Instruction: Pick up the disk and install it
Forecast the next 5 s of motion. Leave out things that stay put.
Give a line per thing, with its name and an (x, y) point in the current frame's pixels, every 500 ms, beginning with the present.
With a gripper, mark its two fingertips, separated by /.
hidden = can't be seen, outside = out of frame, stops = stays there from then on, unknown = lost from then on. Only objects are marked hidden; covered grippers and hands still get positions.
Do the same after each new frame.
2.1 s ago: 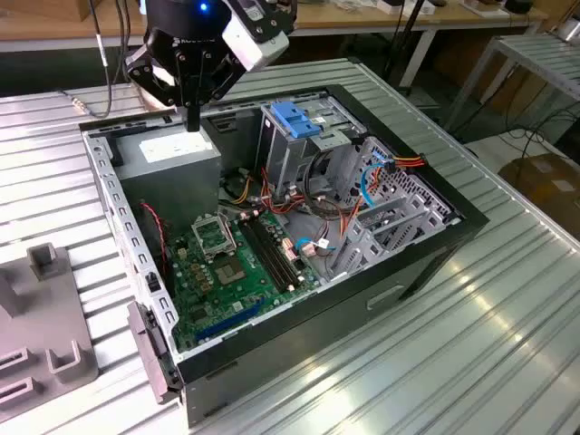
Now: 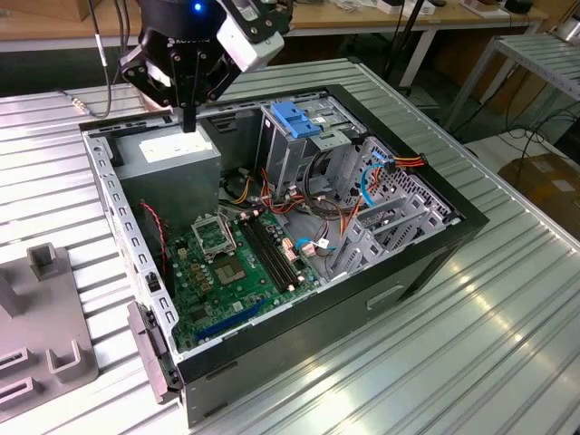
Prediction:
gripper: (192, 131)/(191, 131) (191, 131)/(190, 131) (189, 131)/(189, 131) (188, 131)/(188, 131) (187, 132)/(187, 132) (186, 132)/(185, 132) (184, 132)/(184, 132) (183, 132)/(182, 133) (181, 133)/(181, 133) stops

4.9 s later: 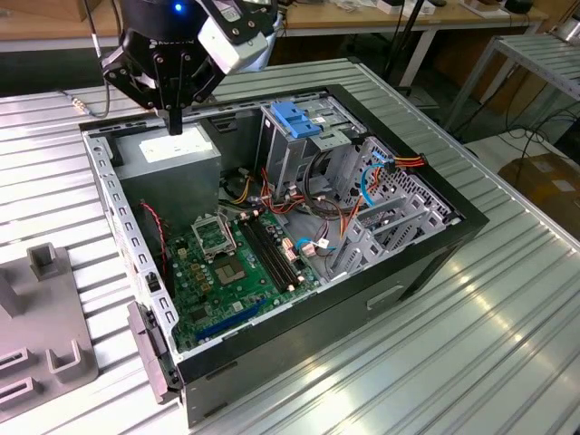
gripper: (178, 133)/(178, 133) (176, 134)/(176, 134) (174, 134)/(174, 134) (171, 135)/(170, 135) (168, 135)/(168, 135) (166, 136)/(165, 136) (163, 136)/(163, 137) (159, 137)/(159, 137) (156, 138)/(156, 138) (153, 139)/(152, 139) (150, 139)/(150, 139)

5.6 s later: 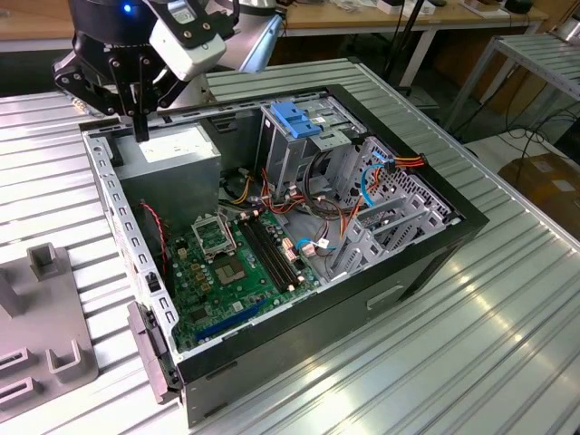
gripper: (146, 140)/(146, 140) (142, 141)/(142, 141) (139, 142)/(139, 142) (135, 142)/(135, 142) (131, 143)/(130, 143) (126, 144)/(125, 144) (120, 145)/(120, 145) (114, 147)/(114, 147) (105, 149)/(105, 149) (97, 150)/(97, 150) (86, 152)/(86, 152)

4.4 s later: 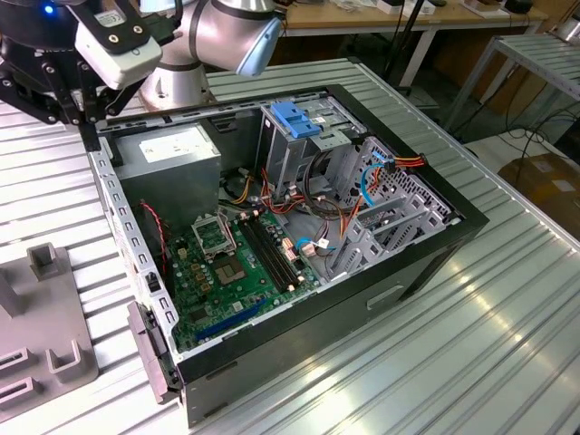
gripper: (99, 150)/(99, 150) (88, 151)/(88, 151) (78, 149)/(78, 149) (67, 148)/(67, 148) (51, 148)/(51, 148) (33, 150)/(33, 150) (16, 152)/(15, 152) outside outside outside outside

